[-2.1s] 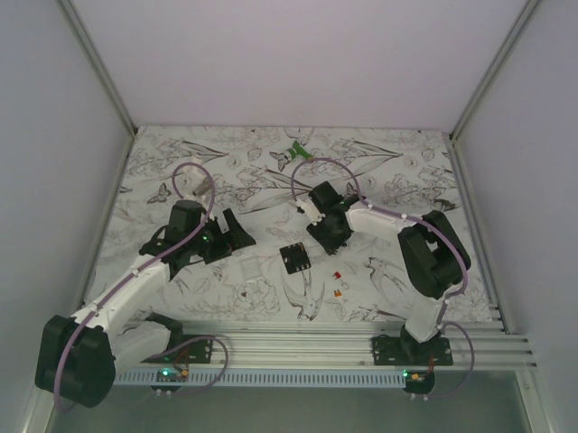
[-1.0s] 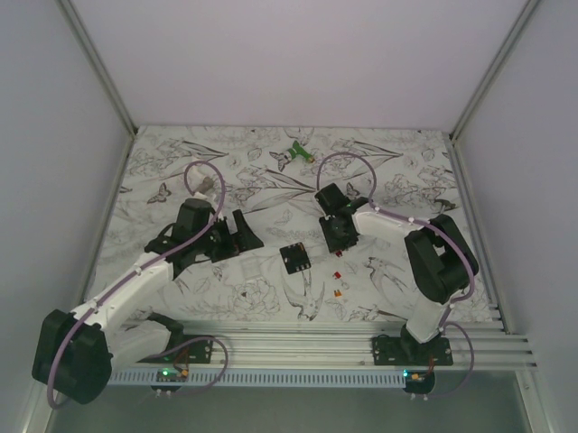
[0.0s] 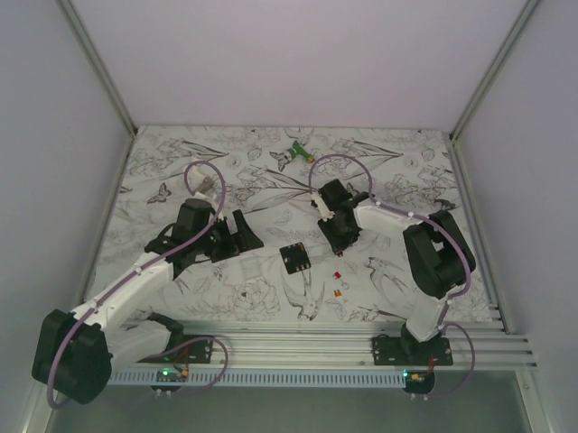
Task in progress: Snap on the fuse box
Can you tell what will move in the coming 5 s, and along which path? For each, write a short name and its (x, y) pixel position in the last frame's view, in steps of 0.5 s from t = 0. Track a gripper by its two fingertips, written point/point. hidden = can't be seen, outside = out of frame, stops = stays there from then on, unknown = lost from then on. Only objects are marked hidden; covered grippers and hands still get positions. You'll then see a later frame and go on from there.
small red fuse: (340, 253) (340, 255) (340, 256) (340, 257) hidden hidden hidden hidden (285, 228) (290, 239) (292, 246)
robot's left gripper: (239, 253)/(262, 244) (241, 253)/(265, 245) (242, 253)/(266, 245) (243, 253)/(268, 245) (253, 243)/(276, 238) (270, 228)/(287, 231) (279, 229)/(288, 231) (283, 228)/(287, 229) (286, 229)/(287, 230) (291, 242)/(291, 243) (293, 251)/(293, 251)
robot's right gripper: (335, 253)/(341, 249) (336, 255)/(343, 252) (335, 255)/(343, 253) (337, 256)/(342, 255) (317, 236)/(322, 236) (290, 223)/(294, 224) (286, 221)/(290, 222) (284, 224)/(288, 225) (284, 222)/(293, 222) (292, 235)/(297, 225) (294, 247)/(295, 238)

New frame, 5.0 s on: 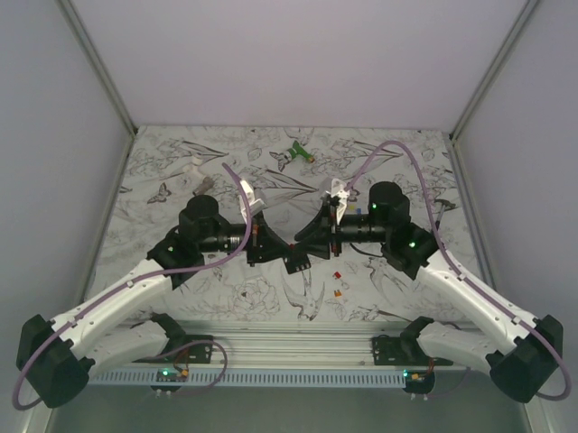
robot's left gripper: (293, 251)/(293, 252) (294, 252)/(294, 252) (293, 251)/(294, 253) (260, 235)/(277, 246) (225, 233)/(254, 235) (216, 235)/(246, 233) stops

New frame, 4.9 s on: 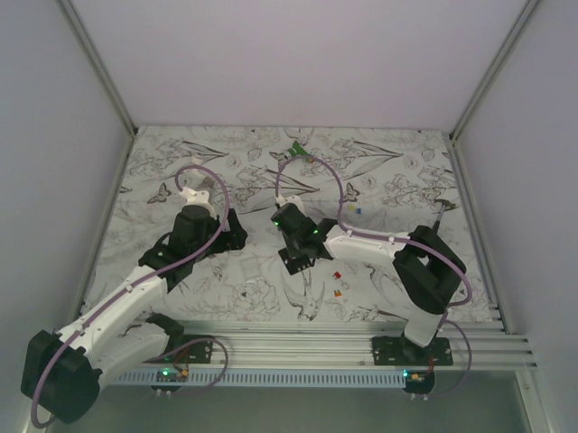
black fuse box: (294, 259) (294, 259) (295, 259) (295, 258) (297, 258) (298, 256) (300, 247) (301, 247) (297, 251) (298, 255) (298, 255)
robot's right gripper: (295, 248)/(295, 248) (296, 248)/(296, 248) (293, 251)/(299, 248) (293, 248)/(298, 246) (296, 247)/(297, 247) (300, 245)/(300, 245) (303, 239)/(303, 239) (304, 235)/(304, 235) (298, 239)/(298, 239) (298, 239)/(308, 235) (331, 272)/(342, 269)

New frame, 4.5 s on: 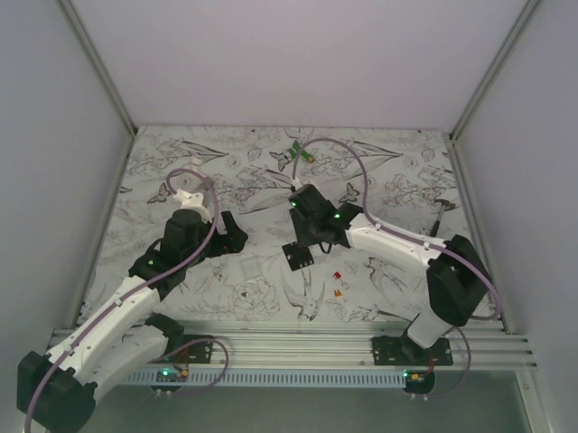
robot's right gripper: (300, 239)/(310, 236) (331, 272)/(343, 270) (331, 271)/(346, 271) (333, 274)/(347, 274) (336, 276)/(350, 275) (335, 268)/(346, 270) (334, 270)/(343, 272) (333, 272)/(341, 274) (333, 273)/(342, 275) stops

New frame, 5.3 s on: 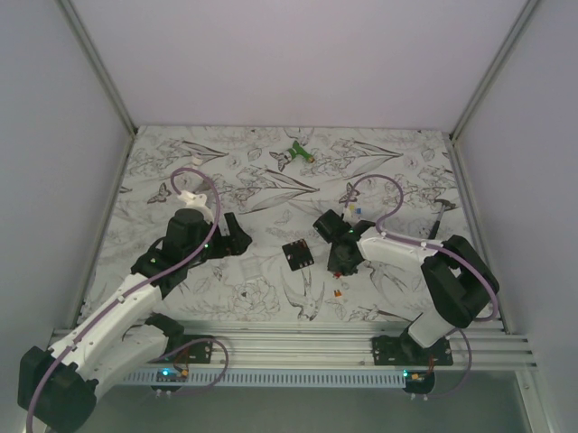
small red fuse: (337, 275) hidden (302, 241) (299, 238) hidden (280, 230) (285, 241) (287, 246) (288, 248) (287, 248) (286, 235)
robot's left gripper: (223, 241)/(250, 238) (248, 242)/(271, 243) (277, 239)/(293, 242) (288, 237)/(298, 239) (292, 236)/(294, 237) (286, 236)/(286, 236) (284, 243)/(285, 244) (287, 250)/(287, 251) (288, 253)/(289, 253) (283, 244)/(287, 250) (239, 232)/(263, 239)
robot's right gripper: (335, 272)/(340, 273) (319, 245)/(324, 247) (302, 233)/(306, 234) (296, 227)/(300, 228) (292, 231)/(295, 232) (292, 229)/(299, 231) (291, 234)/(295, 228) (291, 250)/(292, 242) (290, 250)/(290, 247) (290, 246)/(290, 246) (286, 234)/(286, 234)

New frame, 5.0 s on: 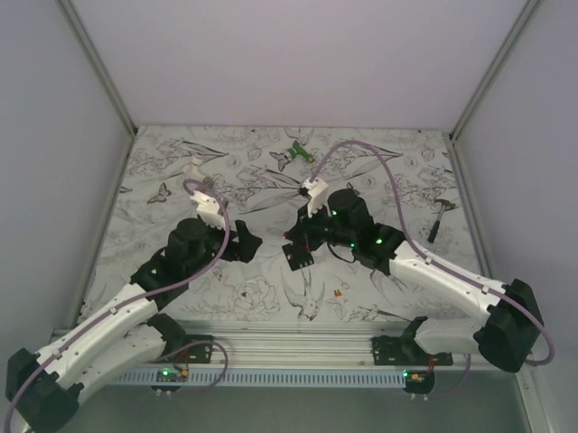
robot's left gripper: (236, 233)/(261, 238) (208, 240)/(240, 238) stops
robot's right gripper: (287, 234)/(287, 234) (292, 243)/(292, 243) (294, 245)/(294, 245) (294, 246)/(294, 246) (294, 245)/(294, 245) (296, 245)/(296, 245) (297, 246)/(298, 245) (297, 247)/(300, 246) (296, 247)/(300, 246) (298, 244)/(302, 244) (300, 245)/(300, 245)

